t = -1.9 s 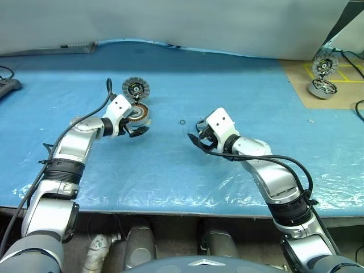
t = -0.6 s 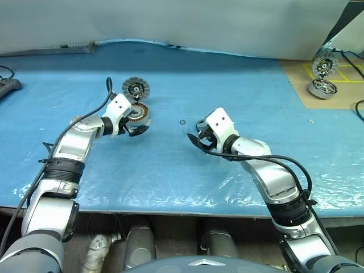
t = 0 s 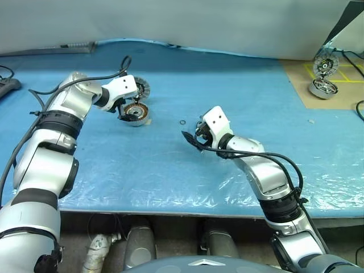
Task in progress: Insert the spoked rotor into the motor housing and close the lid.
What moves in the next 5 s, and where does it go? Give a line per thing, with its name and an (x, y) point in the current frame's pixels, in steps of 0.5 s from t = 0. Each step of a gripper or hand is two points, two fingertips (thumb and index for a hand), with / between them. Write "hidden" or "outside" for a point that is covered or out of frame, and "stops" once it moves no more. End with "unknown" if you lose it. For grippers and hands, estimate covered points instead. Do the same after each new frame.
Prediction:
motor housing with copper coils: (137, 114) (137, 114) (139, 113) (140, 113) (140, 113) (142, 117) (151, 128) (158, 142) (162, 149) stops
round lid with circuit board: (136, 89) (138, 89) (140, 88) (140, 88) (140, 88) (141, 91) (151, 101) (159, 114) (160, 121) (159, 123) (155, 122)
left gripper: (136, 102)/(138, 119) (135, 111)/(130, 129) (139, 111)/(134, 128) (142, 112)/(138, 128) (143, 115)/(139, 131) (144, 118)/(141, 131) (152, 128)/(150, 141) (159, 142)/(157, 156) (162, 148)/(163, 165) (168, 143)/(172, 164) (171, 137)/(179, 159)
right gripper: (181, 131)/(200, 117) (181, 130)/(200, 116) (181, 131)/(200, 117) (182, 132)/(201, 118) (183, 132)/(202, 118) (184, 131)/(203, 118) (185, 131)/(204, 119) (186, 130)/(205, 119) (187, 130)/(206, 119) (190, 130)/(208, 121) (195, 131)/(213, 123)

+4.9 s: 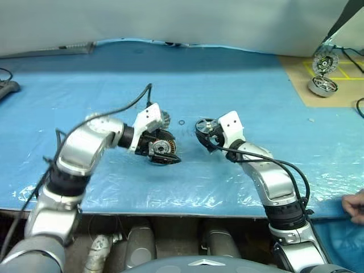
small dark ring washer: (181, 122) (181, 122) (180, 122) (179, 122) (179, 122) (179, 122) (184, 128) (185, 142) (167, 137) (159, 145) (158, 147)
left gripper: (175, 138)/(181, 160) (154, 135)/(169, 151) (145, 133)/(163, 147) (142, 134)/(161, 147) (139, 136)/(159, 150) (137, 141)/(155, 156) (137, 142)/(156, 157) (140, 139)/(159, 155) (137, 143)/(156, 158) (139, 146)/(158, 160) (141, 148)/(159, 163)
right gripper: (195, 132)/(213, 123) (196, 127)/(214, 121) (188, 124)/(203, 116) (171, 126)/(184, 113) (170, 127)/(181, 115) (174, 123)/(180, 118) (181, 128)/(184, 125) (184, 142)/(186, 139) (165, 138)/(168, 134) (158, 146)/(160, 143) (156, 148)/(158, 145)
human hand: (351, 220)/(350, 213) (343, 210)/(345, 204) (342, 206)/(345, 200) (344, 205)/(346, 198) (338, 197)/(340, 191) (318, 161)/(311, 154) (299, 141)/(290, 134) (288, 149)/(286, 145) (285, 160)/(287, 154) stops

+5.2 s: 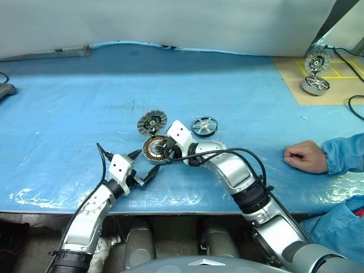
right gripper: (155, 149)/(158, 146) (153, 153)/(163, 140) (155, 139)/(162, 130) (152, 143)/(155, 140) (159, 147)/(161, 144) (155, 144)/(157, 141) (155, 150)/(157, 147) (171, 144)/(177, 139) (192, 137)/(203, 129) (198, 130)/(212, 121) (196, 133)/(210, 122)
human hand: (284, 159)/(286, 154) (284, 159)/(286, 154) (284, 159)/(286, 153) (283, 158)/(285, 152) (283, 158)/(285, 152) (283, 158)/(285, 152) (283, 158)/(284, 152) (300, 172)/(302, 166) (320, 189)/(322, 183) (333, 201)/(333, 195) (316, 187)/(315, 181)

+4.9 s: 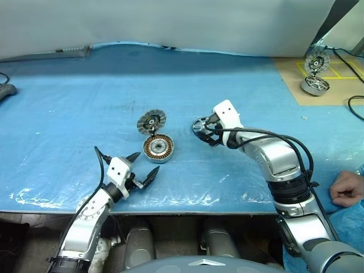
spoked rotor: (204, 127) (204, 127) (223, 126) (226, 127) stops
right gripper: (196, 133)/(210, 122) (196, 133)/(210, 122) (195, 132)/(211, 122) (195, 132)/(211, 122) (196, 131)/(211, 121) (214, 131)/(225, 121) (221, 127)/(230, 119) (222, 123)/(227, 119) (221, 124)/(226, 121) (220, 127)/(225, 124) (221, 127)/(225, 123)
human hand: (333, 201)/(333, 195) (250, 127)/(241, 123) (237, 125)/(234, 118) (235, 127)/(233, 120) (307, 172)/(308, 165) (346, 193)/(349, 186) (357, 198)/(359, 190) outside outside outside outside

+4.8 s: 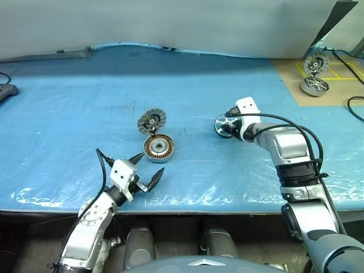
spoked rotor: (227, 126) (226, 125) (224, 125) (224, 125) (224, 125) (225, 125) (226, 125) (226, 121) (224, 115) (188, 131) (169, 134)
left gripper: (145, 152)/(165, 167) (140, 151)/(160, 166) (135, 150)/(155, 164) (134, 151)/(154, 164) (135, 153)/(156, 166) (138, 155)/(159, 168) (139, 154)/(160, 168) (139, 153)/(159, 167) (139, 153)/(160, 167) (137, 153)/(158, 166) (136, 155)/(158, 168)
right gripper: (221, 127)/(225, 124) (222, 127)/(225, 122) (224, 126)/(226, 120) (224, 126)/(226, 120) (221, 125)/(224, 120) (219, 126)/(222, 122) (220, 127)/(223, 123) (222, 122)/(224, 120) (221, 117)/(224, 114) (185, 132)/(189, 128) (167, 136)/(171, 133)

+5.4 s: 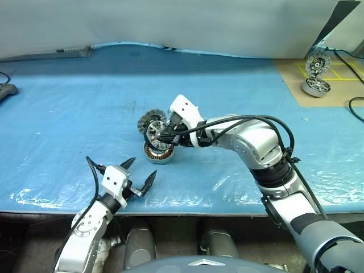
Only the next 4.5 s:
spoked rotor: (159, 135) (162, 144) (159, 147) stops
left gripper: (135, 158)/(157, 169) (135, 158)/(156, 170) (135, 157)/(156, 169) (135, 156)/(156, 169) (131, 152)/(152, 165) (90, 146)/(111, 150) (50, 139)/(71, 135) (72, 135)/(91, 131) (88, 130)/(107, 125) (98, 126)/(116, 120)
right gripper: (158, 138)/(160, 134) (159, 147)/(162, 144) (161, 149)/(164, 146) (161, 137)/(164, 134) (158, 144)/(160, 142) (160, 144)/(162, 141) (162, 143)/(164, 140) (164, 143)/(167, 140) (166, 143)/(169, 140) (167, 141)/(170, 138)

